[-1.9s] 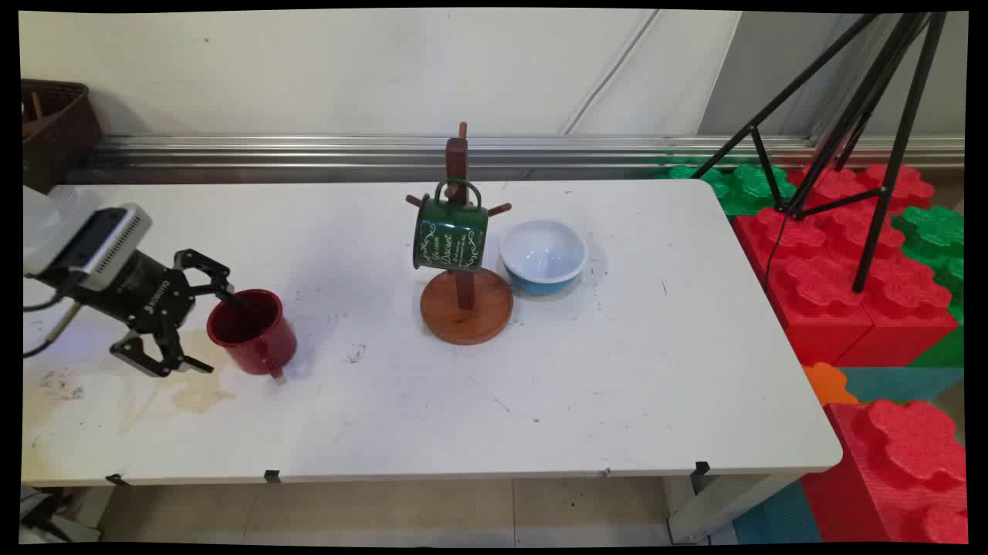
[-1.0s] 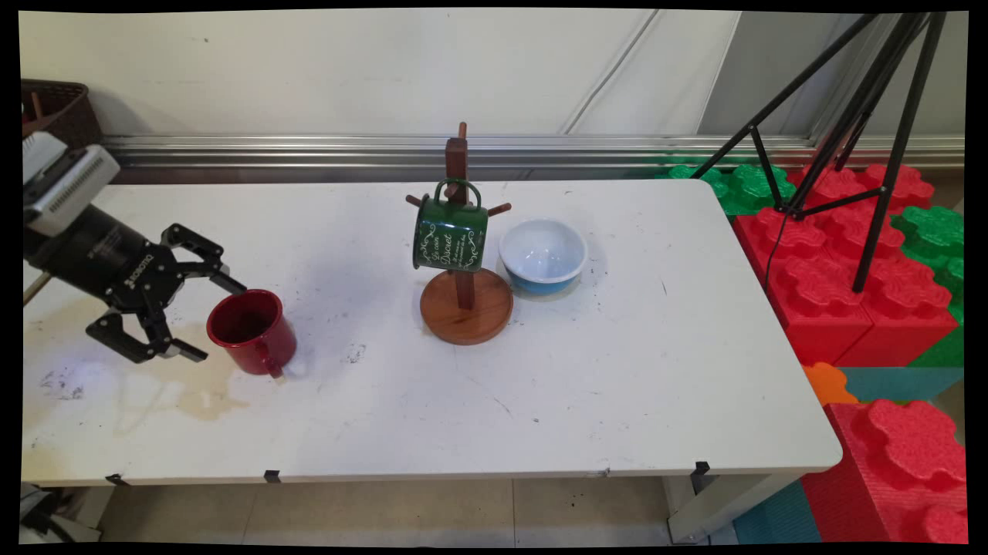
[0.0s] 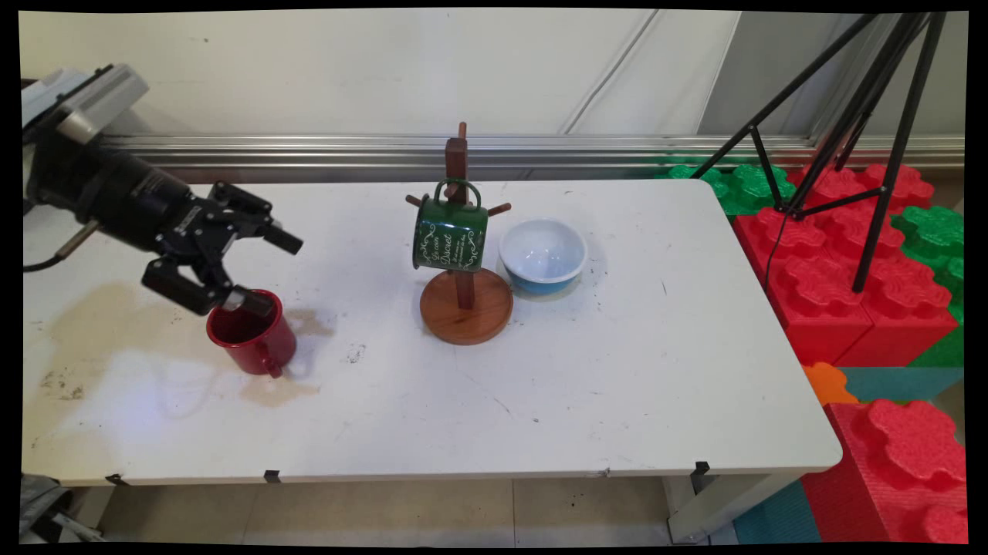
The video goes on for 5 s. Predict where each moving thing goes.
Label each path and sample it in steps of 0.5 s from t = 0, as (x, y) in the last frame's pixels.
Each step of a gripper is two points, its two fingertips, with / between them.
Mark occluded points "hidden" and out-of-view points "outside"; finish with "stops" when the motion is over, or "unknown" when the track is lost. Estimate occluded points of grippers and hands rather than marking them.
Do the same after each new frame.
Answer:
black two-finger gripper: (298, 247)/(269, 310) (327, 229)/(302, 286) (352, 221)/(332, 272) (371, 225)/(355, 275) (390, 232)/(377, 278) (406, 236)/(397, 280) (425, 237)/(420, 281) (439, 238)/(438, 283) (445, 240)/(446, 284) (447, 242)/(450, 286) (450, 245)/(455, 285)

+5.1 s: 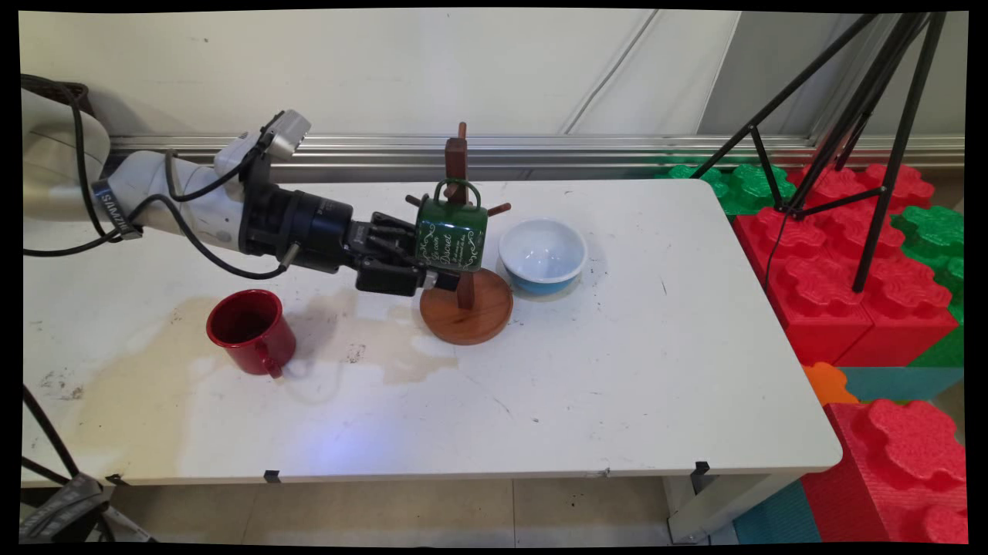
green mug with white lettering: (451, 231) (455, 239) (450, 239) (445, 236) (442, 231) (434, 235) (406, 240) (368, 241) (325, 232) (290, 220) (264, 208)
black two-finger gripper: (451, 247)/(457, 284) (455, 255)/(458, 269) (450, 257)/(453, 271) (445, 252)/(448, 266) (442, 250)/(443, 262) (432, 255)/(434, 269) (402, 262)/(400, 277) (362, 266)/(358, 281) (320, 258)/(315, 272) (285, 248)/(279, 261) (258, 236)/(252, 248)

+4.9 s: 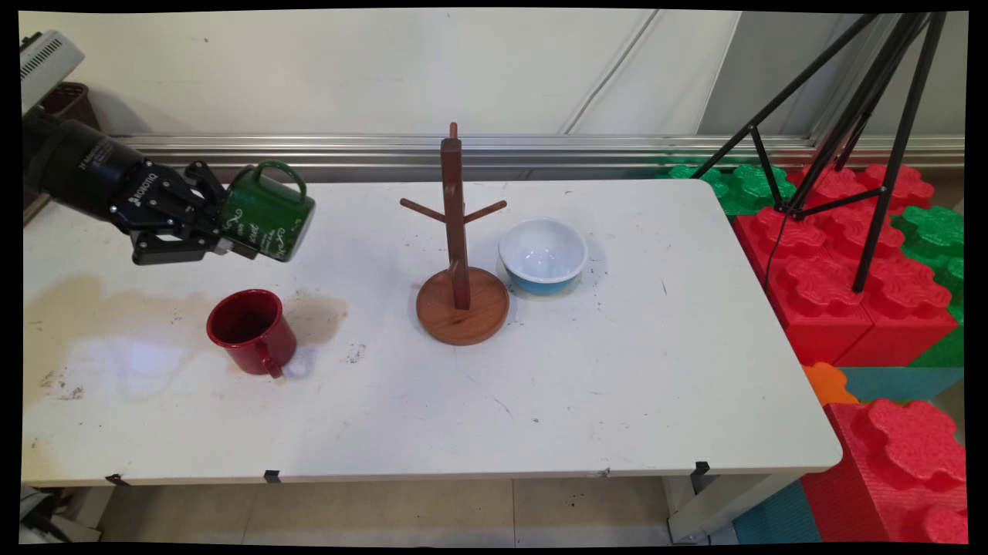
green mug with white lettering: (267, 213) (254, 195) (249, 182) (247, 188) (244, 204) (242, 212) (242, 222) (247, 232) (251, 247) (254, 260) (257, 266)
black two-finger gripper: (261, 240)/(255, 253) (251, 222)/(243, 234) (244, 207)/(238, 216) (242, 209)/(236, 218) (236, 224)/(230, 233) (234, 232)/(227, 241) (232, 240)/(226, 250) (238, 251)/(232, 260) (241, 266)/(234, 275) (243, 279)/(237, 288) (244, 285)/(238, 294)

